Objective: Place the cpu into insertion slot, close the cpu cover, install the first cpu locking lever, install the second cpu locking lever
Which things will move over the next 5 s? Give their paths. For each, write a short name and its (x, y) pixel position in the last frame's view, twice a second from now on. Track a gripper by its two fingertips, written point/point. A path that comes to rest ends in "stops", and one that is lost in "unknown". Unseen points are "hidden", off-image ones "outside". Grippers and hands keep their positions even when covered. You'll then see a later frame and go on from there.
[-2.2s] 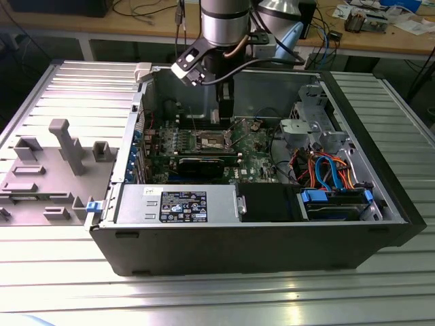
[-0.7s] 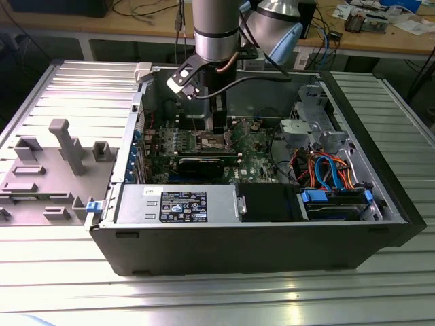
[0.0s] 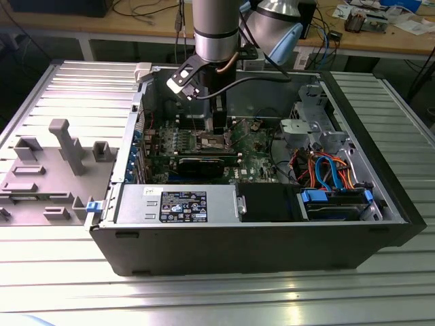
square silver CPU: (214, 125) (214, 125) (214, 126) (214, 127) (214, 131) (214, 134) (213, 137) stops
gripper: (218, 133)/(216, 120) (218, 133)/(216, 120) (218, 133)/(216, 120) (218, 135)/(216, 122) (217, 139)/(216, 126) (217, 141)/(216, 128) (215, 142)/(214, 130) (214, 148)/(213, 135) (214, 149)/(213, 134) (214, 146)/(213, 131) (214, 143)/(213, 130)

